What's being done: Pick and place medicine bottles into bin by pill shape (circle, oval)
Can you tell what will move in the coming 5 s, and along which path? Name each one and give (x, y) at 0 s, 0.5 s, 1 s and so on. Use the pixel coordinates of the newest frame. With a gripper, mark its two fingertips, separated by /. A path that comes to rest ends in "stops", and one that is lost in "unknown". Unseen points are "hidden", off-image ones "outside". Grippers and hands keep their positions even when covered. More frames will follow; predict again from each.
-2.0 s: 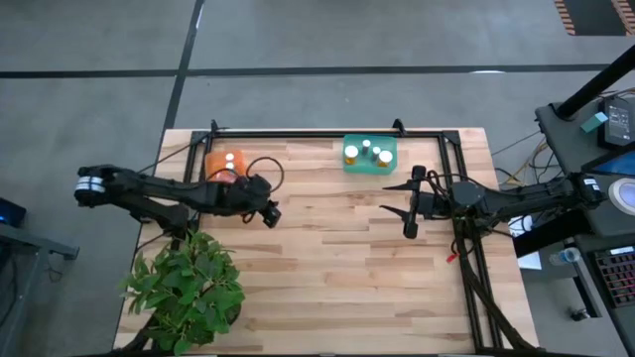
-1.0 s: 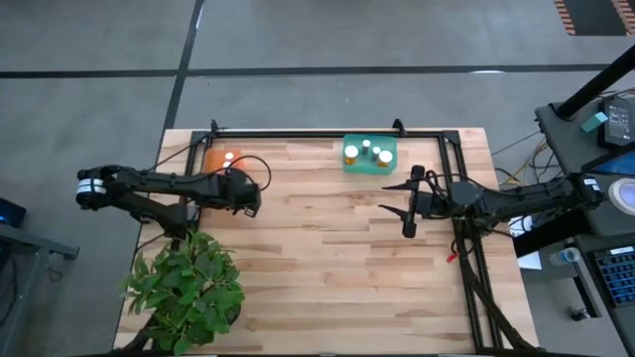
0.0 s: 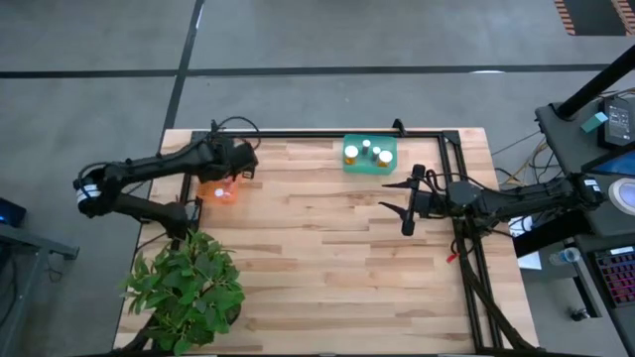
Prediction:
robot's left gripper: (228, 162)/(228, 162) (215, 161)/(215, 161) (213, 170)/(214, 170) (212, 168)/(214, 167) (211, 170)/(218, 166) (212, 171)/(219, 167) (212, 172)/(220, 168) (212, 172)/(219, 168) (212, 175)/(220, 172) stops
robot's right gripper: (379, 202)/(381, 187) (379, 195)/(382, 182) (383, 192)/(386, 178) (387, 186)/(391, 174) (392, 183)/(396, 171) stops

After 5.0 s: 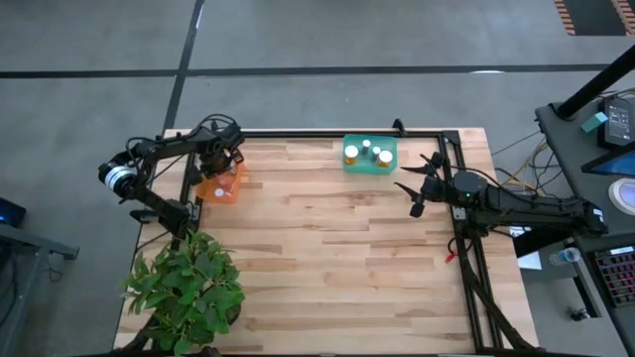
pink pill bottle with white cap: (223, 178) (221, 178) (219, 178) (217, 178) (217, 178) (216, 178) hidden hidden hidden hidden (339, 177)
robot's left gripper: (214, 175)/(218, 173) (212, 173)/(215, 171) (209, 176)/(219, 173) (210, 179)/(220, 175) (212, 178)/(217, 176) (212, 175)/(215, 174) (209, 168)/(213, 167) (219, 150)/(222, 150) (287, 138)/(289, 141) (333, 166)/(334, 170) (338, 172)/(338, 177)
robot's right gripper: (395, 182)/(400, 169) (395, 182)/(400, 169) (395, 182)/(400, 169) (395, 182)/(400, 169) (395, 182)/(400, 169) (395, 182)/(400, 170) (395, 181)/(400, 168) (395, 180)/(400, 167) (388, 185)/(392, 172) (373, 184)/(377, 171) (362, 181)/(366, 168)

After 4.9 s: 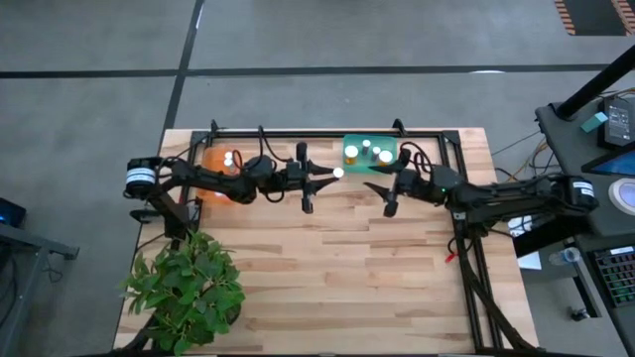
pink pill bottle with white cap: (338, 175) (341, 185) (343, 189) (343, 184) (345, 183) (345, 183) (345, 184) (345, 185) (346, 190) (348, 193) (350, 196)
robot's left gripper: (338, 172)/(338, 176) (341, 186)/(341, 190) (343, 188)/(343, 193) (343, 185)/(343, 189) (345, 180)/(346, 185) (345, 181)/(346, 185) (345, 182)/(346, 186) (345, 182)/(345, 187) (341, 185)/(342, 199) stops
robot's right gripper: (364, 181)/(368, 168) (353, 188)/(356, 175) (353, 191)/(355, 178) (351, 193)/(352, 180) (345, 195)/(345, 182) (340, 195)/(341, 182) (340, 192)/(341, 184) (340, 191)/(341, 186) (343, 195)/(343, 190) (350, 202)/(351, 198) (350, 202)/(350, 197)

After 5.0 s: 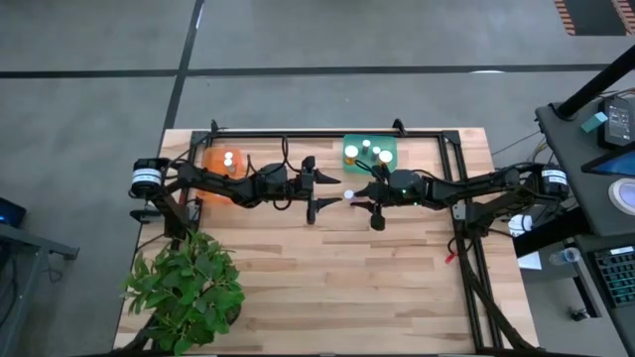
pink pill bottle with white cap: (350, 196) (350, 196) (350, 196) (350, 196) (344, 192) (336, 186) (333, 184) (329, 181) (326, 179) stops
robot's left gripper: (341, 183)/(342, 198) (347, 186)/(348, 200) (354, 188)/(355, 202) (354, 192)/(354, 198) (353, 192)/(354, 198) (331, 178)/(334, 184) (330, 178)/(332, 183) (329, 176)/(332, 181) (330, 174)/(333, 179) (324, 172)/(327, 178) (324, 172)/(327, 177)
robot's right gripper: (350, 202)/(350, 197) (350, 202)/(350, 197) (350, 202)/(350, 197) (350, 202)/(350, 197) (350, 204)/(351, 194) (357, 197)/(358, 184) (356, 203)/(357, 189) (358, 202)/(359, 189) (371, 201)/(372, 188) stops

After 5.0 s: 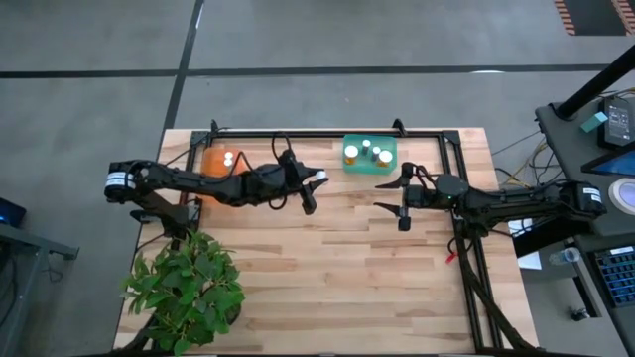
pink pill bottle with white cap: (321, 177) (290, 169) hidden hidden hidden hidden hidden hidden hidden hidden hidden
robot's left gripper: (324, 172)/(327, 177) (294, 164)/(298, 169) (257, 166)/(262, 170) (236, 171)/(241, 174) (215, 171)/(221, 171) (203, 171)/(209, 170) (202, 169)/(207, 167) (208, 174)/(213, 173) stops

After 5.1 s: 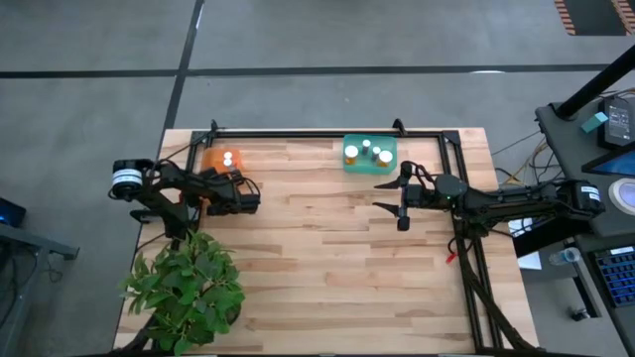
robot's left gripper: (207, 176)/(215, 173) (205, 177)/(219, 173) (212, 169)/(227, 166) (233, 158)/(247, 161) (266, 174)/(276, 186) (277, 187)/(278, 196) (261, 194)/(261, 194) (251, 196)/(251, 196) (247, 195)/(247, 195) (250, 196)/(250, 196) (253, 198)/(253, 198)
robot's right gripper: (372, 202)/(373, 188) (372, 202)/(373, 188) (372, 201)/(373, 188) (366, 198)/(367, 184) (372, 209)/(371, 194) (391, 194)/(393, 179) (405, 193)/(407, 178) (405, 193)/(408, 179) (400, 199)/(402, 186) stops

